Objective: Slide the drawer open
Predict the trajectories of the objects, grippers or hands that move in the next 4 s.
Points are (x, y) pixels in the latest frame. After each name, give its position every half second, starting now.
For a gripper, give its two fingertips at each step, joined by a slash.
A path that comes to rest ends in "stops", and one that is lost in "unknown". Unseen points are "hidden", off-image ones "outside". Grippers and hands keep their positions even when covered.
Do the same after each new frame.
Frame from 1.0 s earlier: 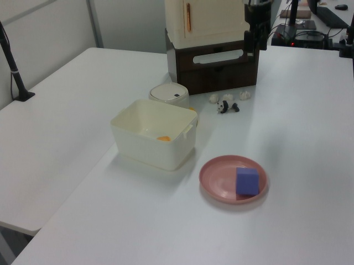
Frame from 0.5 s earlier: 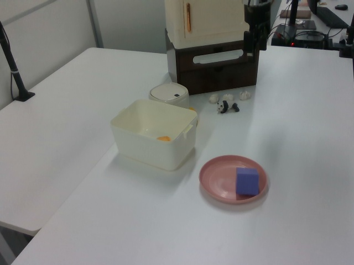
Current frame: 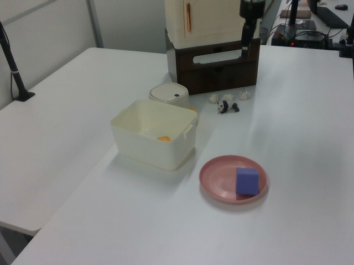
dark brown drawer with white handle: (218, 56) (218, 56) (218, 56) (218, 56) (218, 56) (220, 60) (222, 64) stops
gripper: (250, 44)/(245, 55) (239, 41)/(237, 53) (231, 53)/(229, 65) (229, 55)/(228, 65) (230, 57)/(230, 64) (236, 65)/(237, 69) (242, 69)/(244, 73) (240, 72)/(239, 83) (244, 61)/(237, 72)

